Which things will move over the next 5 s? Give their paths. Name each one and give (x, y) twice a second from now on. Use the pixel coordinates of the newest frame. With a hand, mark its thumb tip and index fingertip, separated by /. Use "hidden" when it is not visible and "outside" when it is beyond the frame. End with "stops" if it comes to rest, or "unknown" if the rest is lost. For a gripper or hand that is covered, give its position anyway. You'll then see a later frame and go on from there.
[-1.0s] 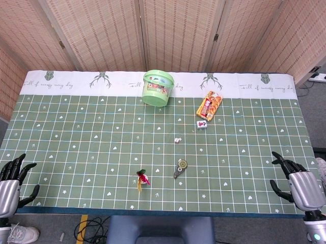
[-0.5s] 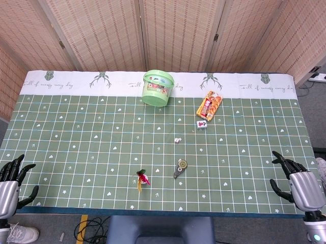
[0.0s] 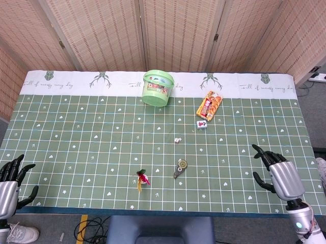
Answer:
small white die: (177, 140) (177, 140) (177, 140) (177, 140) (177, 140) (177, 140) (178, 140) (188, 139) (199, 137) (184, 135) (168, 140)
left robot hand: (37, 186)/(35, 165) (34, 188)/(32, 166) (29, 189)/(26, 168) (25, 190)/(22, 169) (22, 192)/(18, 171) (21, 192)/(17, 171) (20, 192)/(16, 171) (23, 191)/(20, 170) (31, 188)/(29, 168) stops
right robot hand: (254, 172)/(253, 145) (215, 155)/(208, 136) (194, 147)/(187, 131) (183, 145)/(178, 133) (179, 144)/(176, 136) (178, 144)/(175, 137) (179, 143)/(177, 137) (189, 142)/(187, 136) (203, 139)/(202, 129) (211, 134)/(210, 106) (230, 140)/(228, 112)

